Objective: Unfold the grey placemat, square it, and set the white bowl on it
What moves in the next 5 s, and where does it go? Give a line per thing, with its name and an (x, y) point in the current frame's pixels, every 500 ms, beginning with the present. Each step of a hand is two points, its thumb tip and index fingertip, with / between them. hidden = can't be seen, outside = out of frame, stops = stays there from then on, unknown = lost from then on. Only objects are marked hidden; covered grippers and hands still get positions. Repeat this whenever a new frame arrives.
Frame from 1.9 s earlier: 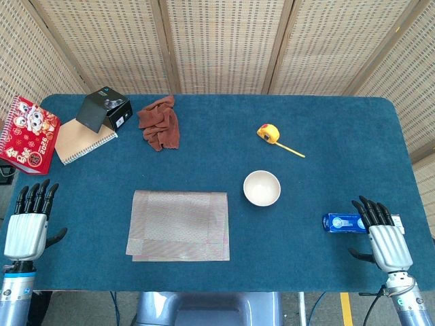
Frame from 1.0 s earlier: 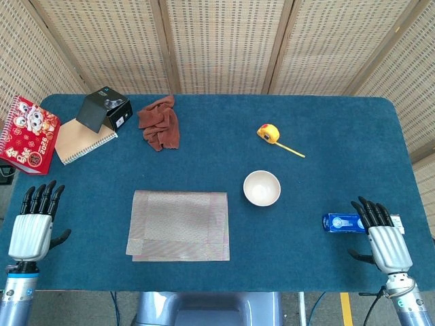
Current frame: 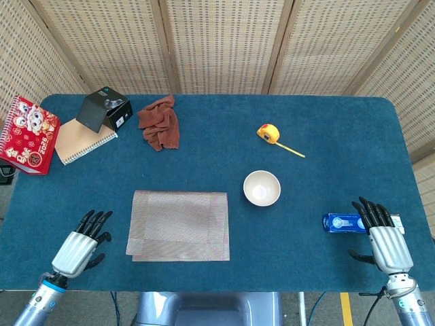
left robot hand: (103, 255)/(109, 240) (117, 254)/(122, 244) (124, 253)/(128, 246) (123, 253)/(126, 245) (125, 252)/(127, 246) (127, 252)/(130, 245) (129, 251)/(134, 244) (133, 249)/(137, 244) (133, 250)/(135, 247) (133, 249)/(134, 247) (134, 237)/(135, 235)

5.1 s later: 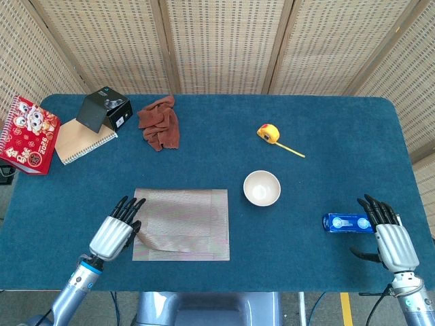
grey woven placemat: (181, 225) (179, 222) (178, 218) (178, 215) (180, 203) (181, 197) stops
left robot hand: (135, 235)/(135, 232) (133, 196)/(135, 193) (143, 164)/(144, 160) (144, 147)/(145, 141) (141, 138)/(142, 132) (135, 133)/(138, 120) (117, 163)/(119, 135) (80, 210)/(79, 177) (60, 230)/(56, 197) (58, 232)/(53, 198) (55, 229)/(50, 195)
right robot hand: (350, 248)/(358, 199) (353, 247)/(360, 198) (358, 244)/(366, 195) (358, 243)/(366, 195) (357, 243)/(365, 195) (356, 243)/(364, 195) (353, 248)/(357, 198) (342, 254)/(344, 206) (330, 260)/(326, 218) (306, 244)/(301, 214) (283, 229)/(276, 202)

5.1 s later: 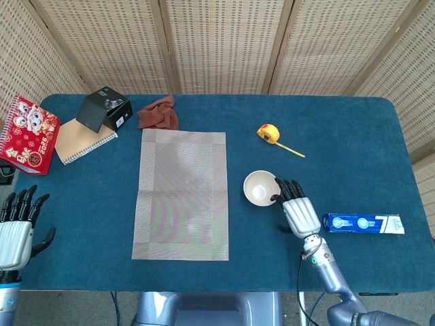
white bowl: (262, 188) (262, 188) (262, 189) (258, 187) (287, 175) (336, 161) (339, 169) (342, 179) (346, 185) stops
left robot hand: (54, 228)/(49, 195) (56, 227)/(50, 195) (56, 226)/(51, 196) (58, 227)/(54, 197) (58, 227)/(54, 197) (62, 228)/(59, 198) (61, 229)/(58, 199) (61, 229)/(58, 199) (61, 230)/(58, 199) (59, 229)/(54, 197) (54, 228)/(48, 196)
right robot hand: (278, 226)/(271, 200) (270, 219)/(264, 192) (266, 210)/(262, 204) (266, 209)/(264, 203) (295, 197)/(292, 191) (338, 183)/(339, 177) (344, 190)/(344, 183) (346, 196)/(347, 178) (340, 206)/(342, 168) (314, 221)/(311, 180) (264, 241)/(252, 207)

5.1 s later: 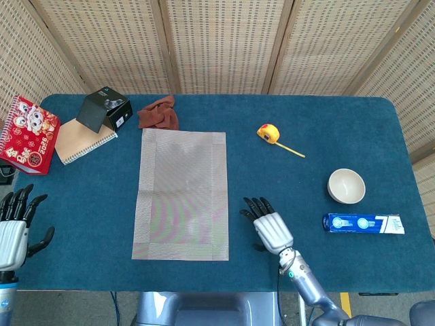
grey woven placemat: (181, 196) (181, 196) (181, 196) (181, 196) (181, 196) (181, 196) (182, 196) (185, 197) (193, 198) (214, 201) (232, 200)
right robot hand: (254, 245)/(241, 212) (239, 256)/(224, 221) (232, 259)/(219, 224) (226, 258)/(215, 224) (218, 257)/(209, 230) (217, 252)/(215, 239) (220, 250)/(220, 243) (225, 248)/(225, 242) (239, 242)/(240, 234) (275, 226)/(275, 218) (298, 210)/(299, 202)

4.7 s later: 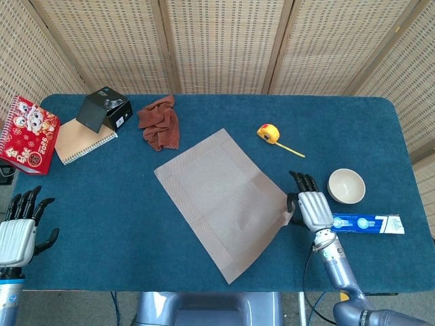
grey woven placemat: (224, 202) (237, 198) (240, 194) (242, 195) (243, 196) (243, 196) (243, 196) (244, 196) (246, 196) (249, 194) (249, 194)
left robot hand: (58, 228)/(54, 199) (58, 228)/(54, 199) (56, 228)/(52, 198) (59, 228)/(54, 197) (68, 229)/(64, 192) (99, 216)/(101, 180) (136, 200)/(147, 164) (164, 190)/(174, 171) (178, 187)/(187, 177) (180, 186)/(187, 175) (181, 184)/(187, 174)
right robot hand: (290, 219)/(290, 211) (304, 203)/(305, 196) (308, 187)/(309, 179) (328, 194)/(335, 158) (351, 215)/(364, 168) (363, 228)/(379, 181) (364, 228)/(381, 180) (365, 227)/(386, 178) (368, 223)/(392, 176) stops

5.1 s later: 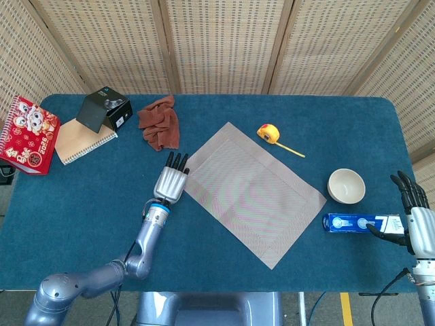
grey woven placemat: (249, 194) (249, 194) (249, 195) (245, 198) (228, 209) (220, 218) (216, 222) stops
left robot hand: (181, 183)/(187, 174) (181, 182)/(186, 174) (180, 182)/(185, 174) (174, 192)/(180, 185) (159, 224)/(163, 217) (156, 249)/(160, 243) (151, 260)/(160, 249) (138, 262)/(152, 238) (120, 252)/(131, 223) (99, 239)/(103, 207) (94, 234)/(96, 202)
right robot hand: (366, 225)/(391, 176) (365, 225)/(389, 177) (363, 226)/(386, 177) (362, 228)/(384, 178) (358, 232)/(378, 181) (352, 235)/(369, 184) (350, 236)/(367, 186) (350, 237)/(363, 189) (352, 239)/(358, 195) (348, 221)/(351, 189) (342, 206)/(345, 180)

